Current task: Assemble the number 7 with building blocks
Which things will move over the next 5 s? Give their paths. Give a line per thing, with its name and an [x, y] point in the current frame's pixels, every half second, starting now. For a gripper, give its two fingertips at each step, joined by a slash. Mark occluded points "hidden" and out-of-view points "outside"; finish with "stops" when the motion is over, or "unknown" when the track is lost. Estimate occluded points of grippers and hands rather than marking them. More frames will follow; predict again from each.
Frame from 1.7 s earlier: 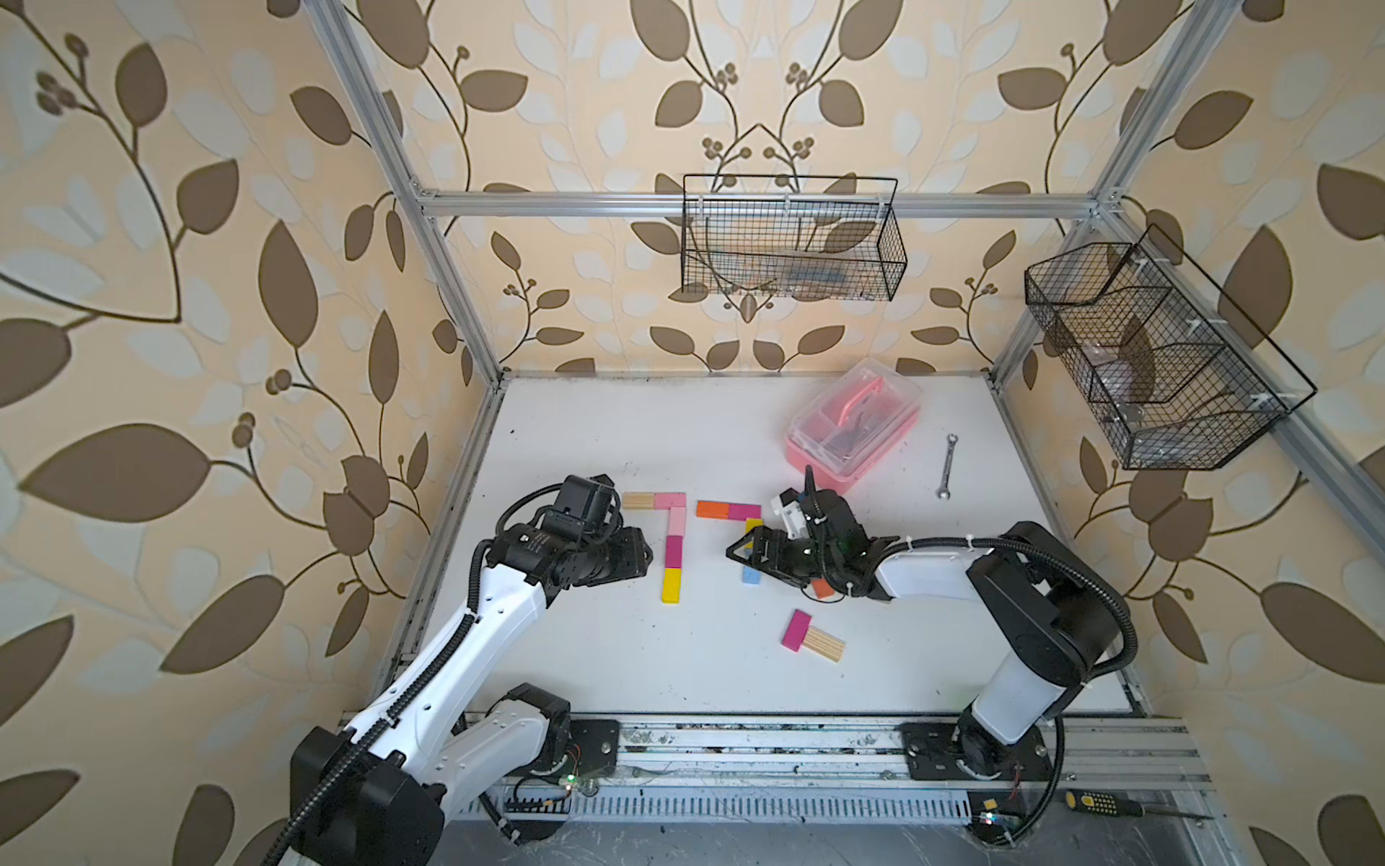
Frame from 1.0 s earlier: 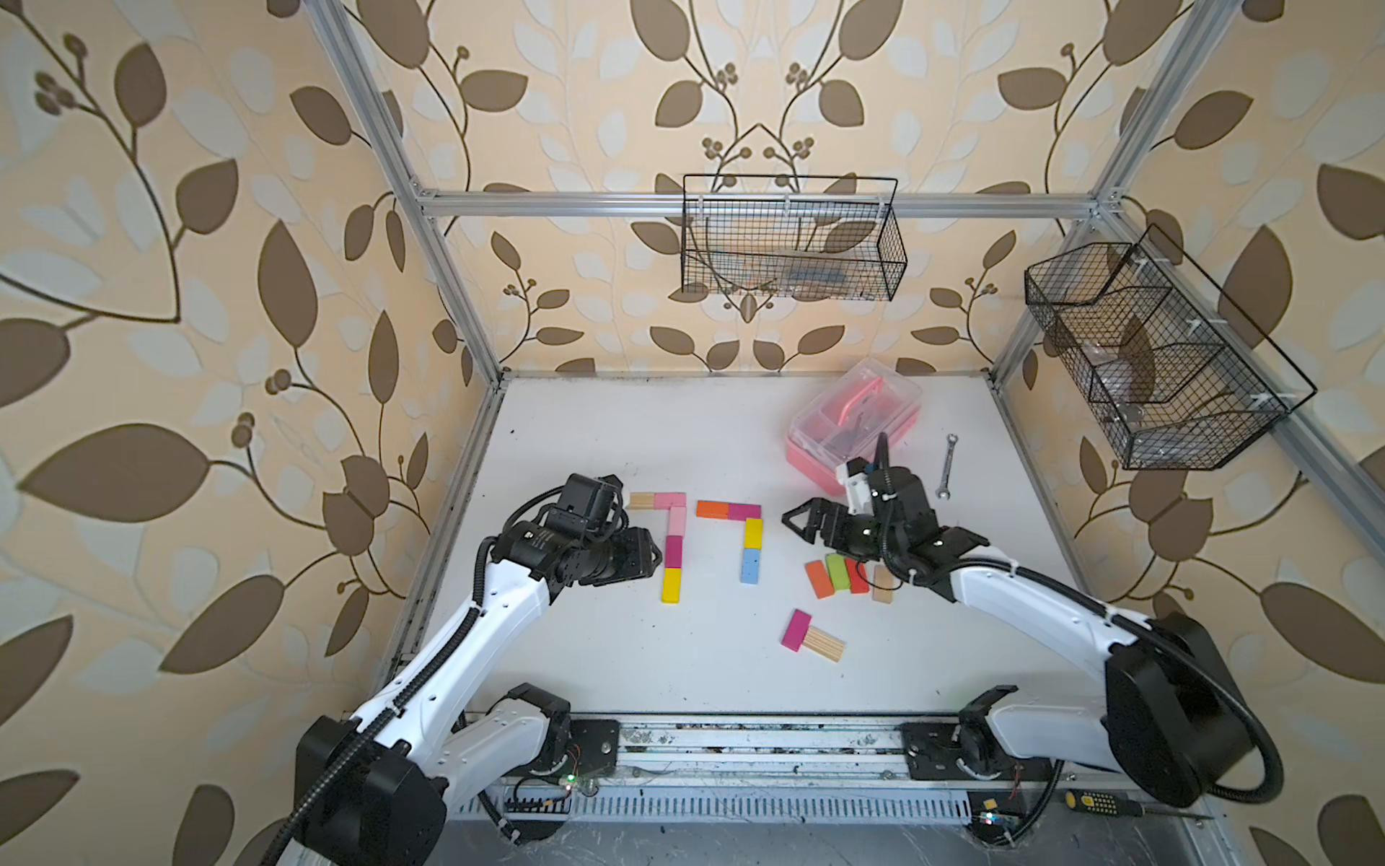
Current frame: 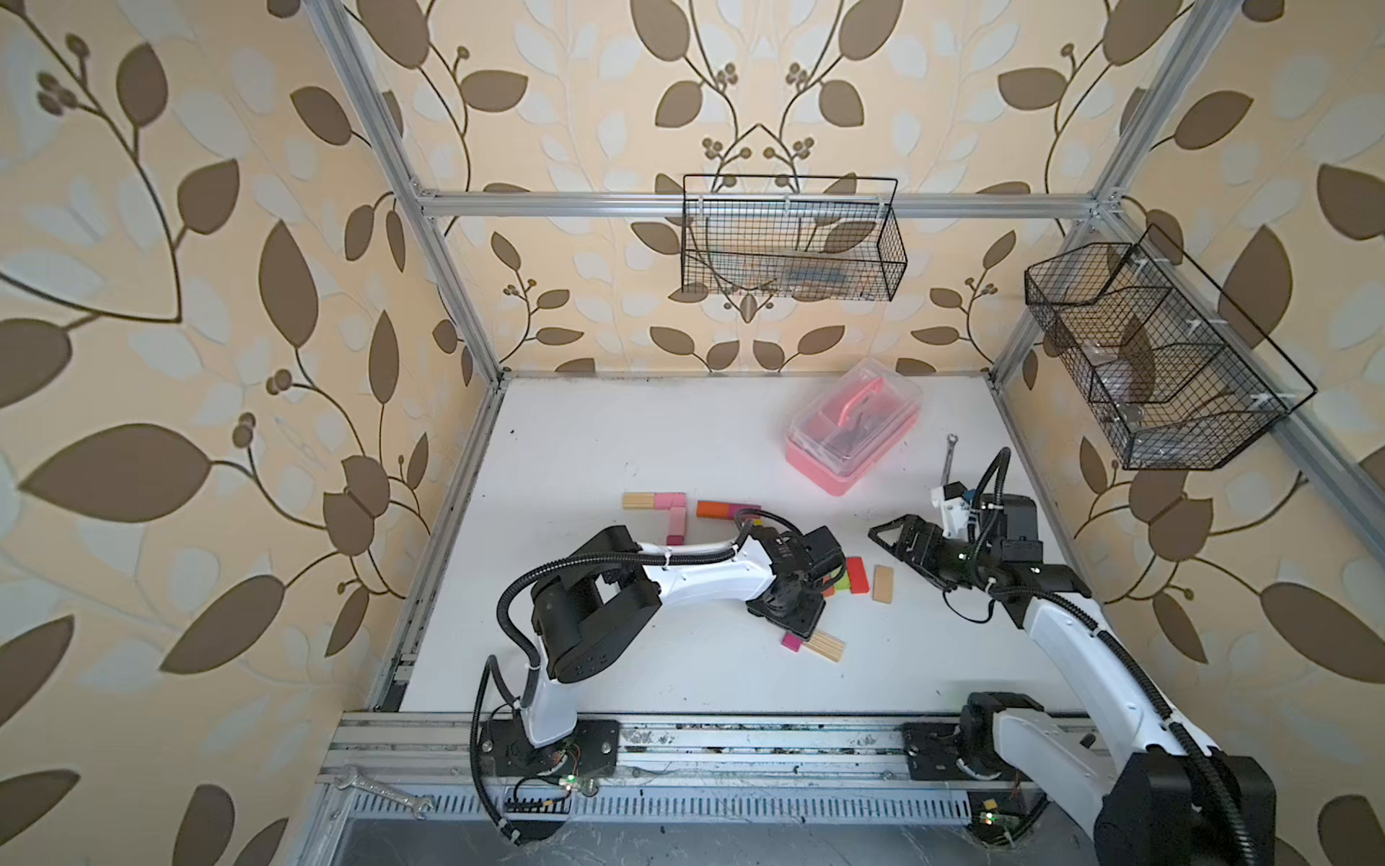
magenta block: [796, 630] [793, 630] [783, 635] [774, 642] [770, 643] [746, 629] [738, 613] [746, 607] stops
robot's left gripper: [776, 612]/[809, 628] [781, 607]/[810, 621] [765, 612]/[794, 625] [746, 619]/[788, 634] [757, 645]/[783, 654] [734, 633]/[750, 637] [731, 617]/[747, 619] [740, 610]/[756, 613] [738, 608]/[768, 613] [721, 585]/[778, 591] [607, 538]/[660, 522]
robot's right gripper: [870, 533]/[902, 556] [869, 536]/[900, 559] [869, 536]/[899, 559] [868, 538]/[898, 560] [868, 539]/[897, 561] [868, 539]/[897, 560] [869, 538]/[898, 560] [869, 538]/[898, 560] [869, 538]/[898, 560] [833, 560]/[866, 573] [766, 588]/[802, 597]

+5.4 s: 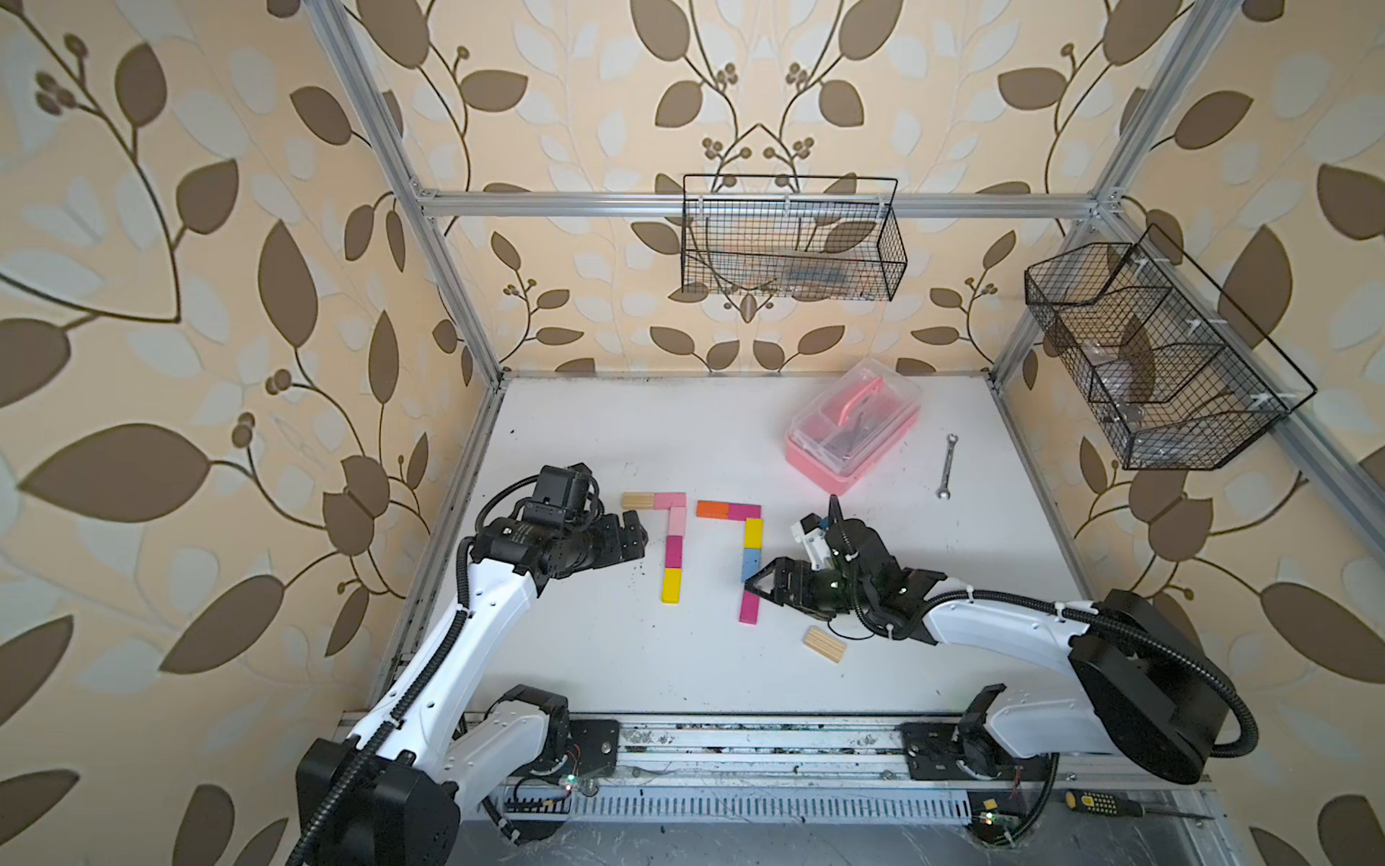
robot's right gripper: [747, 585]/[780, 598] [729, 606]/[763, 619] [734, 591]/[767, 607] [732, 588]/[764, 604] [730, 586]/[761, 602] [730, 584]/[760, 600] [740, 577]/[771, 594] [771, 559]/[810, 559] [721, 641]/[760, 635] stops

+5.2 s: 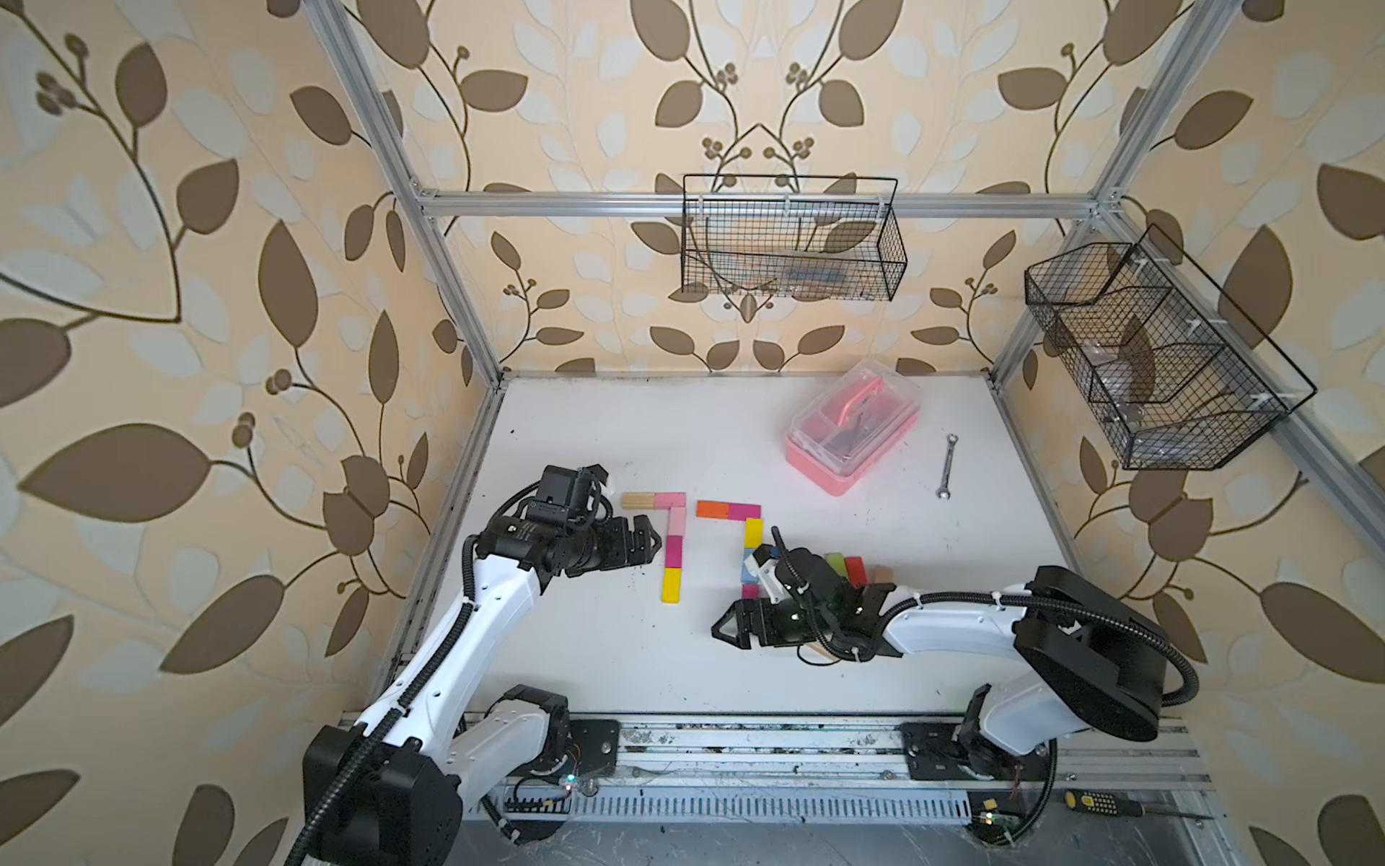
robot's left gripper: [608, 553]/[659, 543] [608, 553]/[660, 543] [608, 553]/[660, 543] [653, 567]/[703, 569] [702, 593]/[752, 606] [725, 595]/[774, 606] [739, 593]/[787, 602] [740, 587]/[787, 594] [686, 534]/[735, 532] [611, 538]/[659, 527] [615, 542]/[662, 532]
robot's right gripper: [714, 631]/[751, 631] [711, 633]/[748, 632] [699, 638]/[737, 636] [779, 558]/[810, 571] [825, 554]/[851, 573] [827, 558]/[852, 577] [832, 561]/[857, 581] [832, 569]/[859, 587] [768, 613]/[802, 618] [736, 604]/[764, 613] [733, 600]/[761, 610]

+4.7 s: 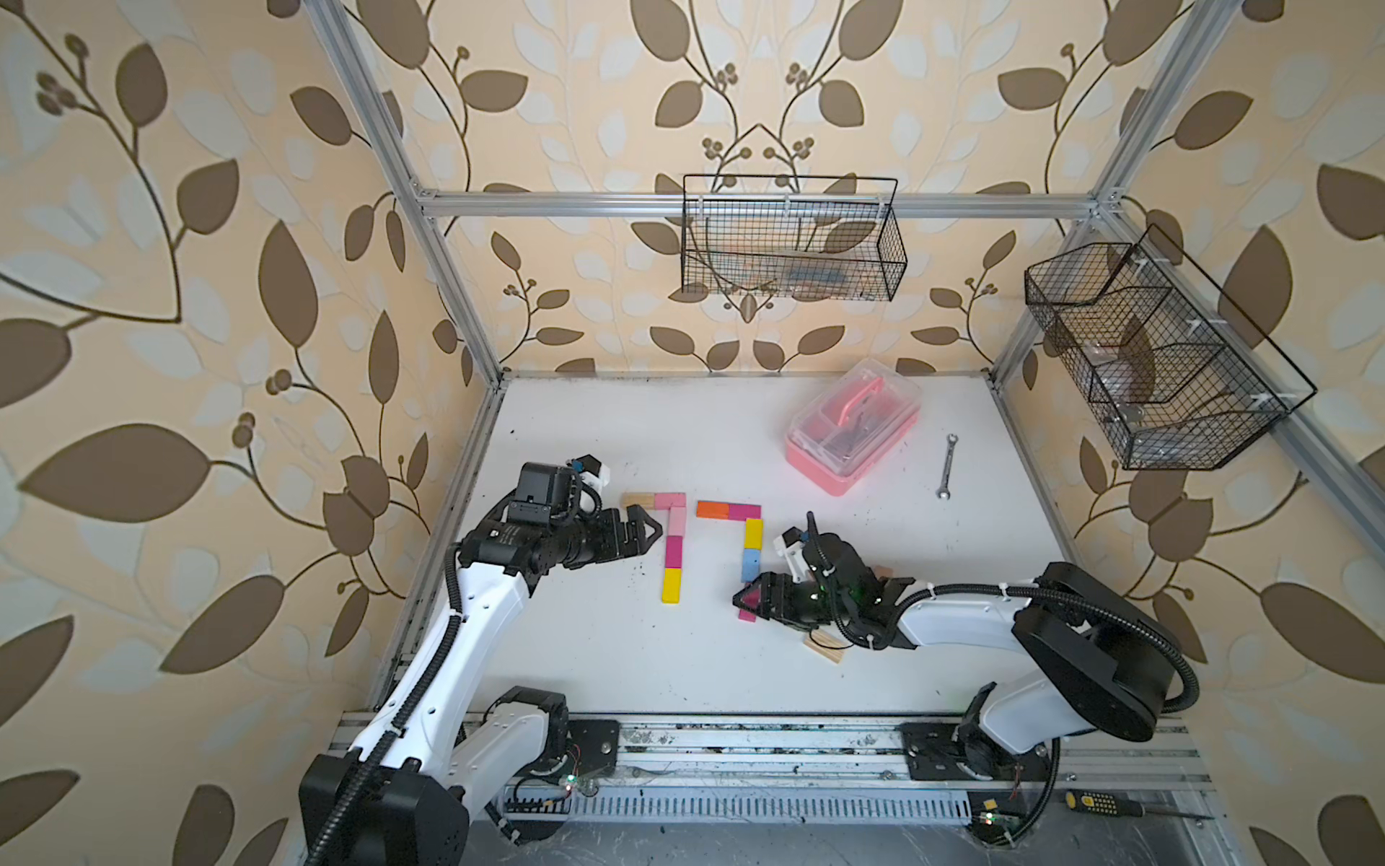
robot's right gripper: [734, 601]/[762, 610] [734, 598]/[761, 608] [732, 593]/[759, 604] [732, 591]/[759, 602] [779, 534]/[813, 528] [788, 594]/[821, 564] [796, 624]/[834, 597] [795, 645]/[832, 626] [779, 649]/[811, 631] [794, 665]/[832, 647] [809, 665]/[827, 656]

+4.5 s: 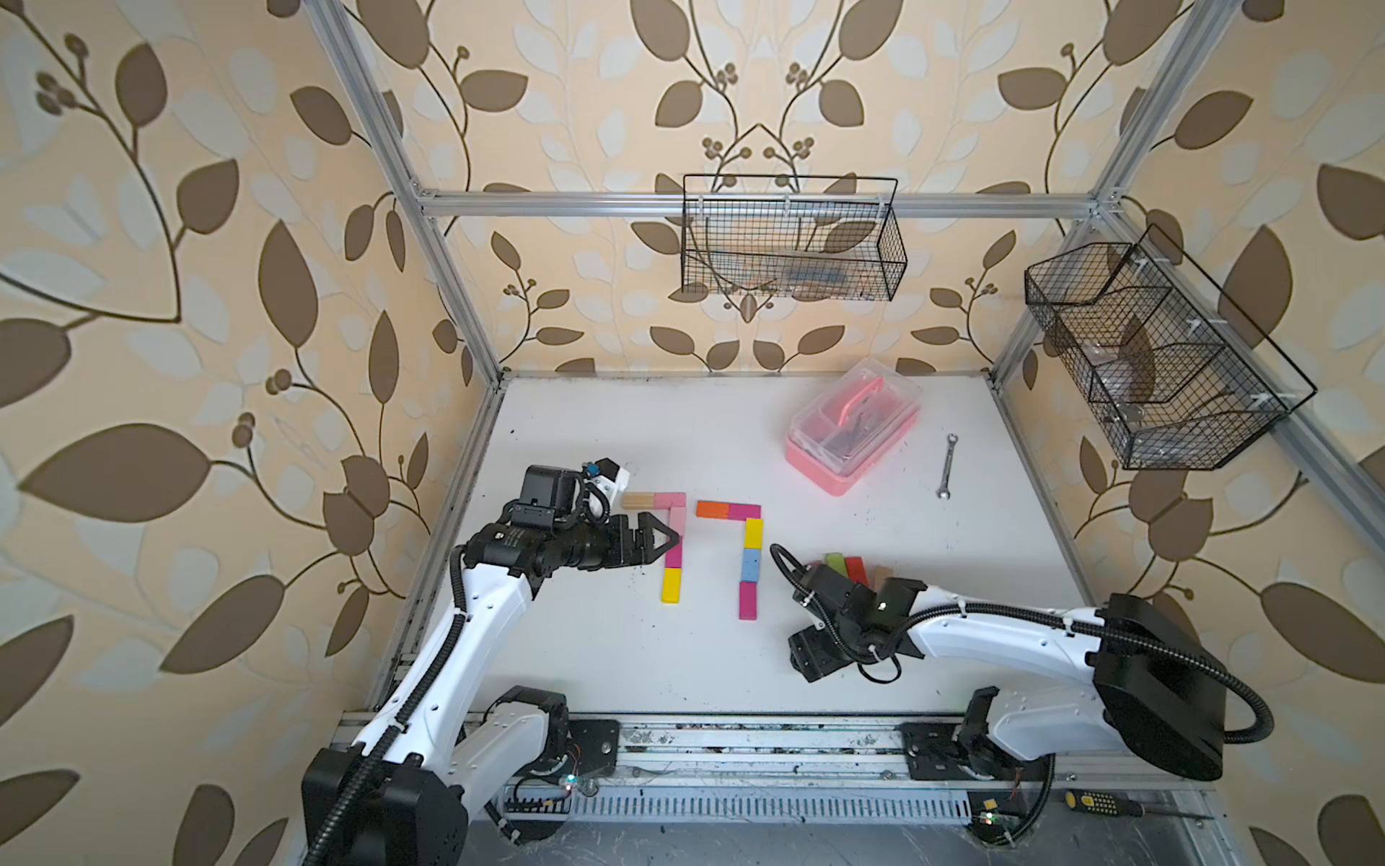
plain wooden block: hidden hidden hidden [833, 484] [795, 522] stops
robot's right gripper: [794, 665]/[832, 647] [809, 665]/[827, 656] [847, 531]/[861, 530] [808, 490]/[816, 476] [796, 532]/[797, 518] [796, 522]/[797, 509] [796, 524]/[796, 509] [796, 536]/[804, 491] [821, 432]/[864, 420] [845, 489]/[881, 506] [822, 458]/[853, 471]

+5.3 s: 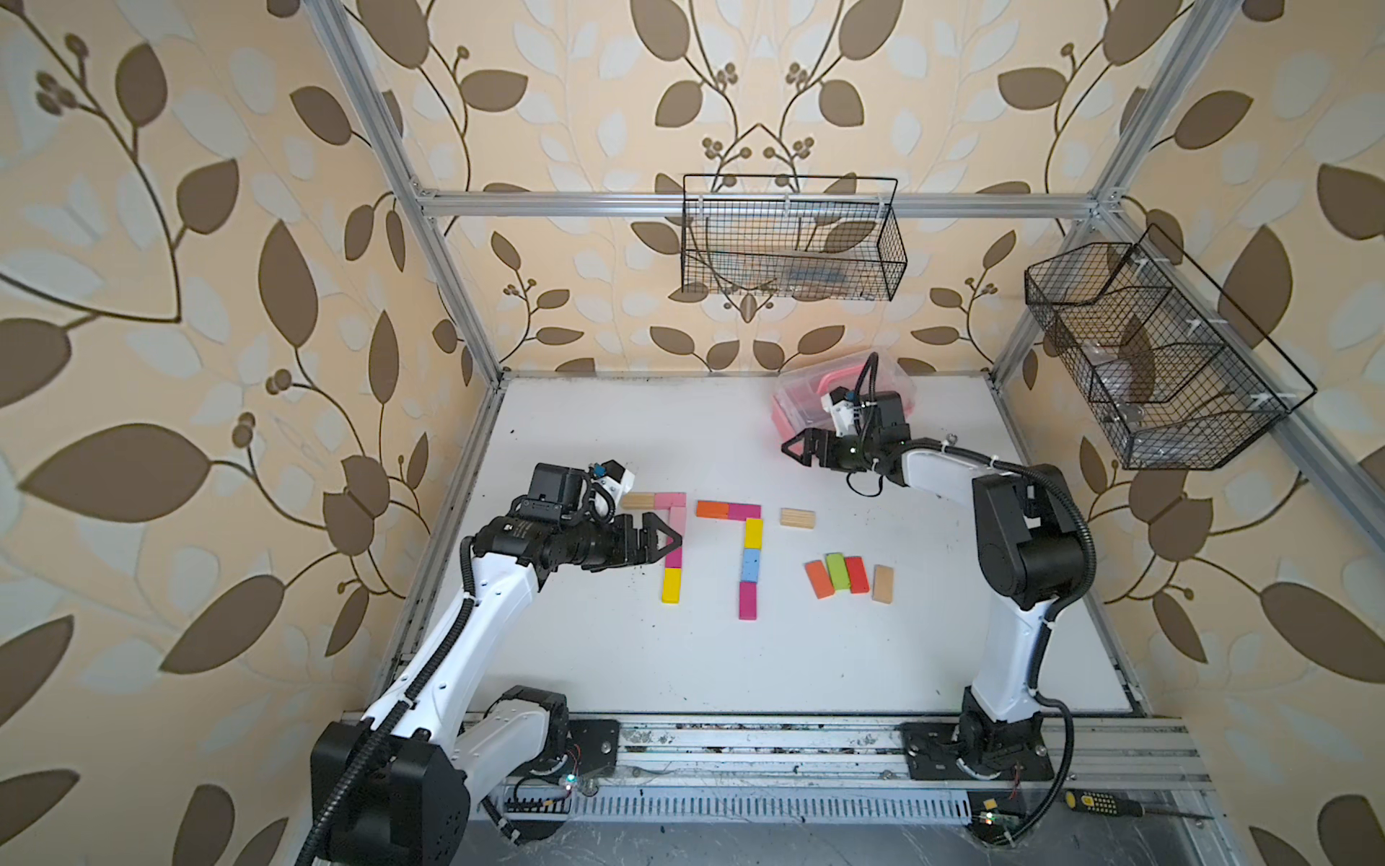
plain wooden block: [883, 582] [883, 582] [883, 582] [883, 582] [883, 582] [884, 584] [892, 577] [870, 537] [831, 508] [820, 518] [820, 520]
robot's right gripper: [783, 446]/[815, 452] [804, 446]/[850, 434] [862, 569]/[913, 583] [868, 575]/[905, 585] [870, 576]/[901, 584] [873, 574]/[899, 581] [884, 572]/[899, 576] [849, 483]/[862, 477] [831, 514]/[835, 497] [827, 531]/[828, 514] [833, 534]/[837, 507]

